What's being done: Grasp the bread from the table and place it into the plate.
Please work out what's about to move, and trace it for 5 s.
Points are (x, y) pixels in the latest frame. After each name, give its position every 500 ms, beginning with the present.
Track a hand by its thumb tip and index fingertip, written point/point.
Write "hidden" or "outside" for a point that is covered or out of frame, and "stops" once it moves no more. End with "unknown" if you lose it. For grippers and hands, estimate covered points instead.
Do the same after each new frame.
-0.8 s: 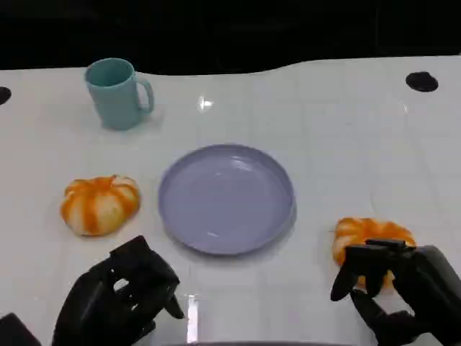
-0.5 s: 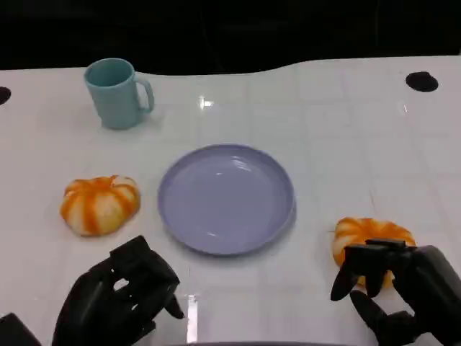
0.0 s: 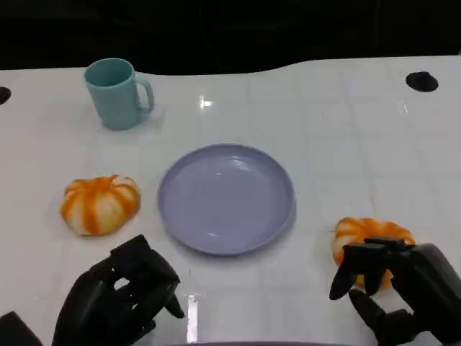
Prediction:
orange-striped bread roll: (374, 252) (374, 252) (374, 252) (374, 252) (372, 248) (369, 240) (369, 232) (353, 211) (308, 187) (260, 170) (239, 174)
hand on the left: (153, 325)/(181, 316) (151, 322)/(180, 314) (152, 321)/(181, 313) (154, 321)/(183, 314) (155, 320)/(184, 313) (156, 320)/(186, 312) (158, 320)/(187, 313) (159, 321)/(189, 313) (162, 324)/(191, 315) (164, 327)/(193, 318) (165, 327)/(194, 319)
hand on the right: (352, 291)/(332, 298) (363, 293)/(329, 260) (382, 303)/(335, 234) (386, 304)/(340, 225) (376, 292)/(339, 221) (363, 277)/(337, 218) (358, 262)/(339, 221) (342, 240)/(325, 204) (298, 216)/(281, 180) (250, 200)/(231, 161) (240, 207)/(212, 156)

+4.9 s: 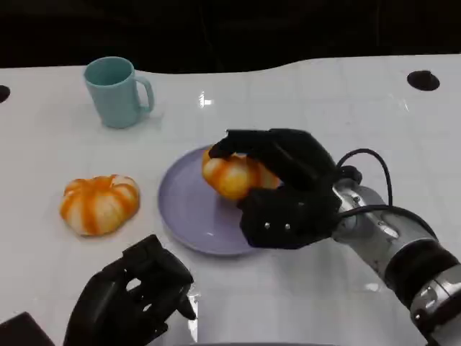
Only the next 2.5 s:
orange-striped bread roll: (241, 170) (229, 188) (217, 206) (210, 217) stops
hand on the right: (238, 204)/(210, 154) (249, 217)/(220, 162) (260, 231)/(230, 170) (283, 246)/(257, 204) (316, 267)/(299, 258) (338, 288)/(322, 284)

